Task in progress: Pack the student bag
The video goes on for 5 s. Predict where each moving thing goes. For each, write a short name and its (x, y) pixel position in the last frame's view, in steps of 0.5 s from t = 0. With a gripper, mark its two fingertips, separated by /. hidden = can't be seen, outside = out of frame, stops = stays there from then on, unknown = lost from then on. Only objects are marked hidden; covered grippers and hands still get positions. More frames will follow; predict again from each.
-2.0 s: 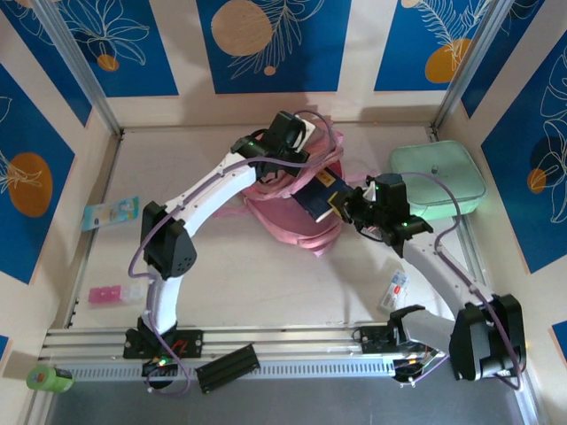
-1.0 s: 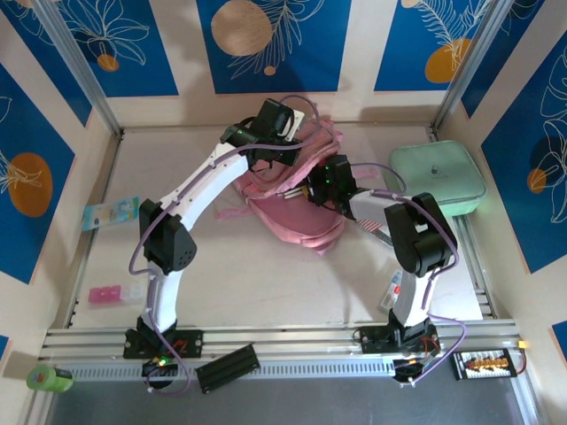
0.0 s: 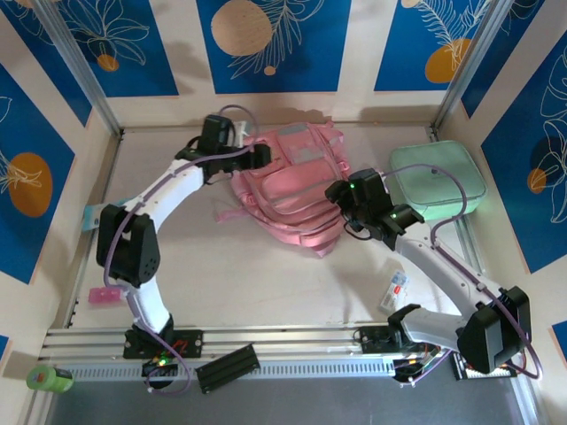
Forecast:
pink backpack: (290, 184) (290, 184) (290, 183) (277, 174) (274, 169) (278, 170) stops
robot's left gripper: (250, 159)/(270, 157) (228, 185)/(240, 178) (237, 179)/(238, 179) (222, 181)/(222, 181) (225, 183)/(226, 182) (232, 186)/(233, 185) (236, 186)/(236, 186) stops
robot's right gripper: (334, 193)/(349, 210) (327, 206)/(346, 223) (329, 212)/(345, 225) (321, 190)/(333, 197) (320, 181)/(339, 186) (262, 215)/(272, 215) (259, 207)/(266, 208) (263, 200)/(270, 201) (272, 206)/(274, 206) (302, 219)/(304, 219) (298, 217)/(302, 217)

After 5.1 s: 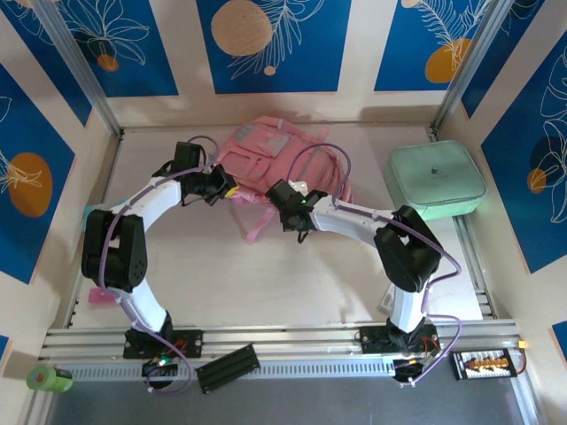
pink backpack: (283, 171) (283, 170) (276, 169) (265, 171) stops
robot's left gripper: (237, 188)/(237, 187) (239, 189)/(240, 188) (220, 186)/(228, 178) (213, 212)/(224, 196) (230, 207)/(236, 194) (236, 202)/(237, 201) stops
robot's right gripper: (298, 217)/(301, 217) (320, 220)/(320, 220) (293, 223)/(293, 223) (249, 212)/(249, 212) (248, 215)/(248, 215) (261, 220)/(261, 220) (291, 222)/(292, 222) (260, 222)/(269, 220) (267, 221)/(272, 220) (281, 220)/(281, 220) (267, 219)/(275, 218)

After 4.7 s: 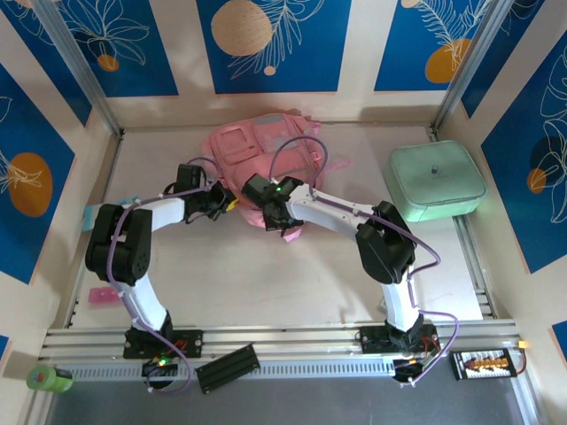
pink backpack: (263, 170) (263, 170) (263, 170) (263, 170) (263, 170) (263, 170) (263, 170) (265, 170) (264, 174) (262, 179) (262, 182)
robot's left gripper: (236, 201)/(236, 200) (236, 201)/(236, 200) (236, 201)/(236, 200) (236, 201)/(236, 200) (236, 201)/(236, 201) (236, 202)/(236, 201) (234, 202)/(235, 201) (236, 200)/(237, 199) (205, 201)/(214, 192) (209, 222)/(220, 210) (218, 222)/(218, 222)
robot's right gripper: (287, 220)/(288, 220) (262, 216)/(270, 215) (264, 219)/(269, 218) (263, 220)/(267, 219) (271, 220)/(272, 220) (299, 221)/(300, 221) (296, 220)/(297, 219) (310, 214)/(311, 214) (258, 231)/(258, 231) (240, 233)/(240, 232) (243, 236)/(243, 236)

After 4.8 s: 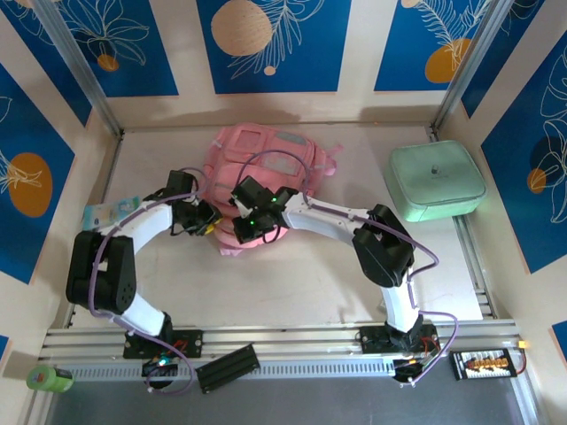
robot's left gripper: (214, 226)/(221, 220) (218, 221)/(218, 221) (217, 217)/(217, 217) (216, 218)/(217, 218) (218, 220)/(218, 219) (222, 197)/(251, 196) (242, 194)/(258, 216) (250, 193)/(254, 208) (256, 193)/(257, 194) (250, 194)/(250, 195) (245, 194)/(246, 195)
robot's right gripper: (241, 236)/(241, 236) (259, 236)/(260, 236) (289, 226)/(289, 226) (315, 203)/(315, 203) (321, 194)/(326, 194) (320, 190)/(345, 195) (321, 186)/(348, 194) (319, 185)/(345, 194) (315, 184)/(339, 193) (296, 163)/(314, 173) (288, 169)/(302, 175)

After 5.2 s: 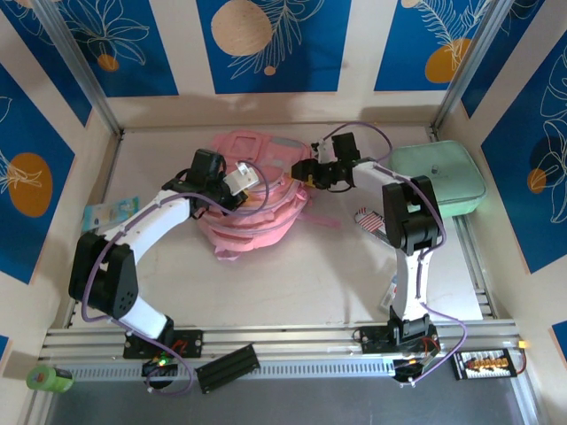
robot's right gripper: (289, 176)/(301, 181) (294, 182)/(300, 184) (296, 183)/(301, 185) (301, 185)/(306, 185) (296, 181)/(300, 181) (296, 183)/(297, 183) (302, 176)/(302, 176) (291, 193)/(291, 193) (281, 206)/(285, 203) (282, 206)/(282, 206) (269, 210)/(271, 209)

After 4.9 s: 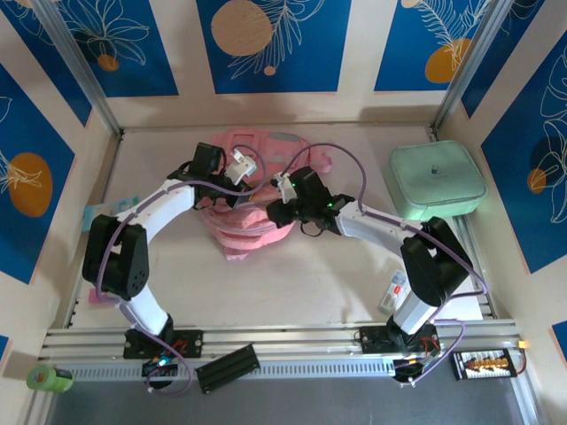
robot's left gripper: (252, 191)/(252, 191) (254, 187)/(255, 187) (256, 187)/(256, 188) (258, 191)/(258, 192) (250, 179)/(260, 187) (259, 197)/(275, 198) (269, 211)/(279, 211) (269, 209)/(278, 209) (269, 208)/(273, 207) (260, 210)/(261, 210) (251, 211)/(261, 210)
robot's right gripper: (268, 212)/(269, 211) (294, 187)/(306, 195) (286, 174)/(296, 192) (278, 171)/(286, 189) (275, 182)/(278, 188) stops

